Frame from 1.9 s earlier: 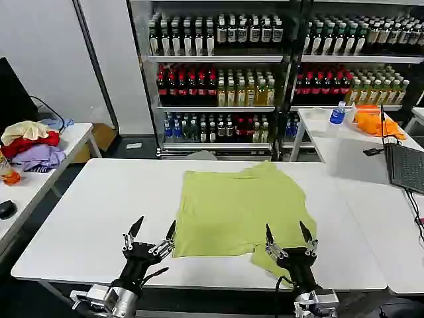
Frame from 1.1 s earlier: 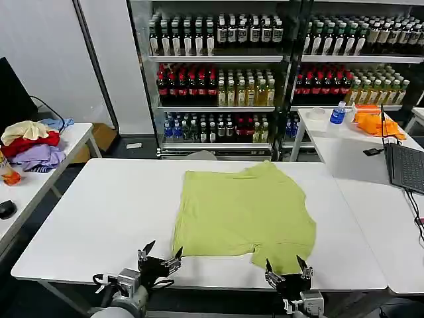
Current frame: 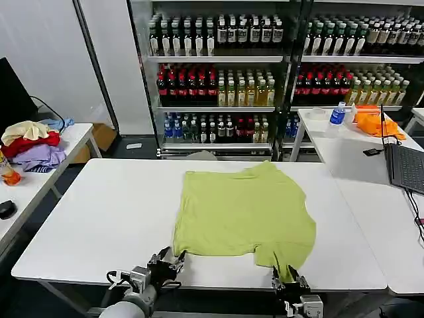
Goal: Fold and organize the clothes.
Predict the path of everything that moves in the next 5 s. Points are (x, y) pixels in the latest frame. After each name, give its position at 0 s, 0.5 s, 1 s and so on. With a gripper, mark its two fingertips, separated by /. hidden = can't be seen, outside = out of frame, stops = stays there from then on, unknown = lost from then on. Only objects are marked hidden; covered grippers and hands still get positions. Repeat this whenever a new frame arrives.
lime green t-shirt: (244, 216) (244, 217) (245, 215) (247, 214) (247, 210) stops
robot's left gripper: (177, 250)/(180, 251) (177, 250)/(180, 251) (175, 248)/(178, 249) (174, 242)/(177, 243) (177, 228)/(181, 230) (184, 210)/(187, 211) (185, 200)/(189, 201) (174, 197)/(195, 202) (176, 214)/(197, 219) (188, 224)/(189, 224) (189, 228)/(189, 228)
robot's right gripper: (279, 270)/(279, 270) (282, 269)/(282, 269) (290, 266)/(290, 266) (301, 245)/(301, 245) (299, 222)/(299, 222) (293, 203)/(293, 203) (283, 197)/(284, 196) (269, 200)/(290, 192) (293, 212)/(315, 207) (302, 227)/(322, 223) (309, 228)/(309, 228)

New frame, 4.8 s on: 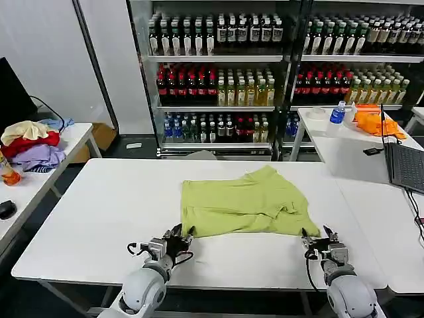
lime green t-shirt: (246, 205) (247, 210) (247, 215) (247, 221) (246, 231) (245, 237) stops
robot's left gripper: (188, 227)/(189, 227) (188, 226)/(188, 226) (184, 226)/(185, 226) (178, 239)/(179, 240) (164, 250)/(187, 258) (154, 231)/(178, 237) (160, 205)/(181, 208) (169, 198)/(189, 200) (182, 202)/(182, 202) (182, 204)/(182, 204) (180, 201)/(180, 201)
robot's right gripper: (310, 228)/(310, 228) (310, 229)/(310, 229) (314, 235)/(314, 235) (313, 251)/(313, 251) (299, 266)/(324, 258) (298, 231)/(323, 224) (280, 199)/(301, 195) (265, 189)/(284, 186) (266, 190)/(266, 190) (265, 193)/(265, 193) (267, 190)/(267, 190)

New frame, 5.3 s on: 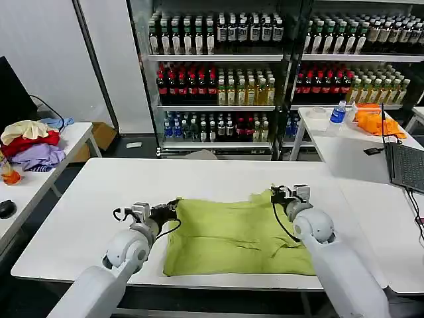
lime green t-shirt: (244, 237) (243, 239) (243, 244) (243, 250) (243, 251) (243, 251) (242, 250) (228, 249) (188, 242) (175, 238) (191, 239)
robot's left gripper: (178, 198)/(179, 198) (177, 208)/(178, 208) (175, 222)/(176, 222) (166, 232)/(187, 238) (163, 231)/(185, 236) (175, 238)/(192, 238) (185, 241)/(185, 241) (172, 238)/(172, 238) (113, 215)/(114, 215) (131, 201)/(131, 201) (177, 210)/(178, 210)
robot's right gripper: (272, 185)/(272, 185) (286, 193)/(286, 193) (296, 210)/(296, 210) (284, 236)/(307, 232) (283, 243)/(307, 239) (284, 252)/(308, 248) (285, 252)/(308, 248) (289, 251)/(312, 247) (288, 247)/(312, 244) (286, 249)/(309, 246) (283, 250)/(307, 246)

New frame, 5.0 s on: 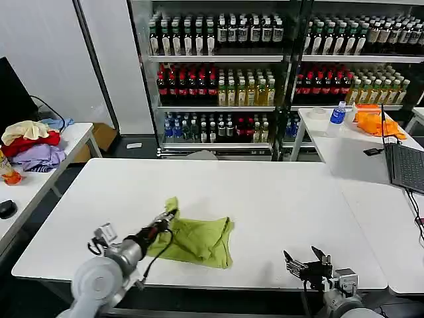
lime green t-shirt: (191, 239) (192, 240) (192, 240) (192, 240) (192, 240) (194, 240) (189, 238) (162, 227) (135, 217) (124, 209) (145, 218)
robot's left gripper: (177, 210)/(178, 210) (195, 221)/(211, 213) (178, 220)/(195, 212) (147, 228)/(165, 221) (162, 230)/(164, 229) (167, 230)/(168, 230) (161, 217)/(161, 217) (78, 174)/(78, 173) (85, 179)/(85, 180) (132, 193)/(133, 194) (174, 213)/(175, 213)
robot's right gripper: (283, 250)/(307, 246) (284, 250)/(307, 246) (283, 249)/(306, 245) (284, 247)/(308, 243) (288, 247)/(312, 243) (288, 247)/(312, 243) (290, 244)/(314, 241) (288, 236)/(312, 233) (287, 235)/(310, 232) (288, 237)/(312, 234) (289, 239)/(313, 237)

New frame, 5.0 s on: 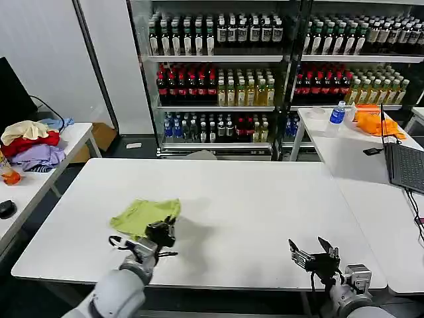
lime green t-shirt: (145, 218) (178, 223) (203, 219) (204, 219) (204, 219) (205, 219) (209, 217) (221, 212) (233, 207) stops
robot's left gripper: (174, 213)/(175, 213) (212, 210)/(213, 211) (236, 194)/(256, 204) (220, 187)/(241, 196) (183, 189)/(205, 195) (172, 194)/(195, 199) (169, 197)/(191, 201) (169, 198)/(192, 202) (171, 198)/(194, 202) (167, 202)/(191, 206) (157, 206)/(182, 210)
robot's right gripper: (289, 239)/(313, 237) (288, 239)/(312, 237) (283, 234)/(307, 231) (259, 212)/(280, 210) (233, 192)/(242, 192) (228, 192)/(228, 192) (230, 188)/(230, 188) (251, 185)/(251, 185) (251, 176)/(270, 172) (270, 181)/(293, 178) (293, 205)/(319, 203)

